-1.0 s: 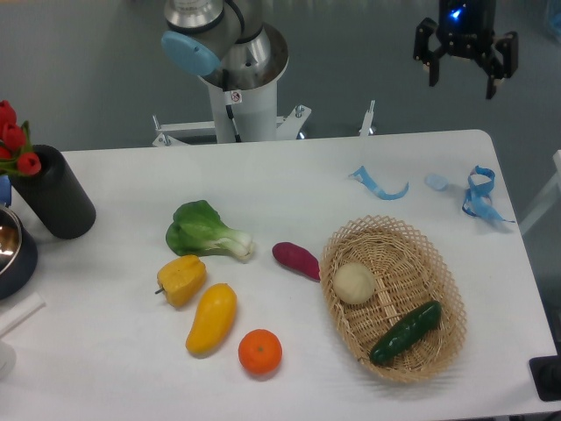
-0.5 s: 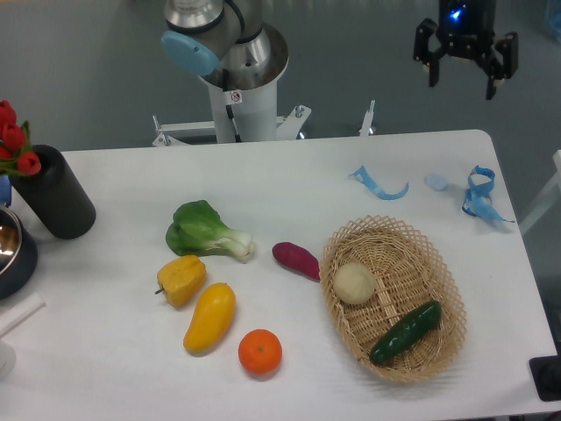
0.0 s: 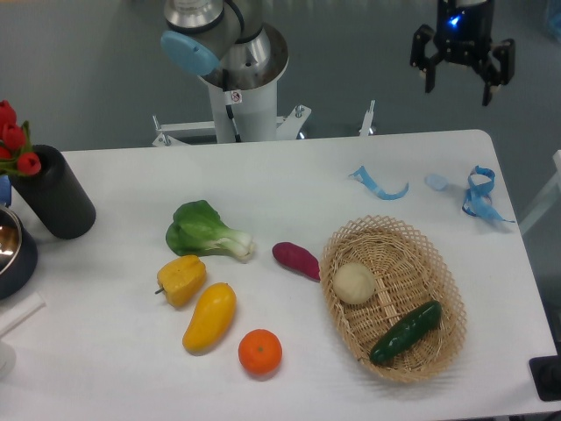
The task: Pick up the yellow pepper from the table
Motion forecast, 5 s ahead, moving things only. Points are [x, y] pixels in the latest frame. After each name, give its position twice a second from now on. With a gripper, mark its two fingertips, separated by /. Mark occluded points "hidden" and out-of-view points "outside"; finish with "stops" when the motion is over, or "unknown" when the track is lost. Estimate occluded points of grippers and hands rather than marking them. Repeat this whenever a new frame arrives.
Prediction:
gripper: [486, 102]/[434, 90] [467, 124]/[411, 117] [421, 175]/[364, 171] [347, 214]/[292, 203] [270, 235]/[227, 211] [218, 255]/[184, 223] [210, 272]/[179, 241] [201, 277]/[172, 245] [201, 287]/[170, 257] [194, 289]/[165, 259] [186, 286]/[173, 273]

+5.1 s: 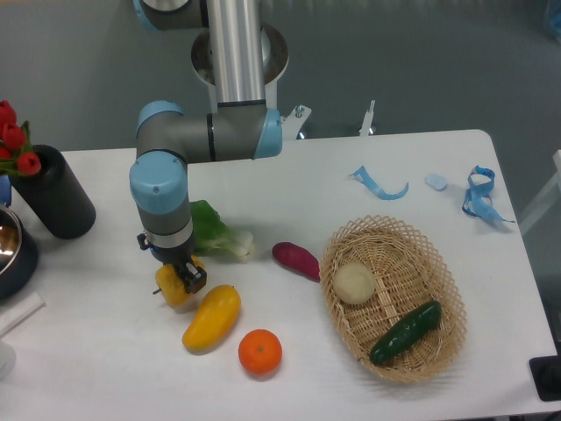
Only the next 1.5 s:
yellow bell pepper: [180, 281] [199, 274] [272, 266] [330, 264]
gripper: [185, 286]/[175, 275] [193, 280]/[181, 270] [289, 270]/[268, 267] [366, 261]/[342, 263]

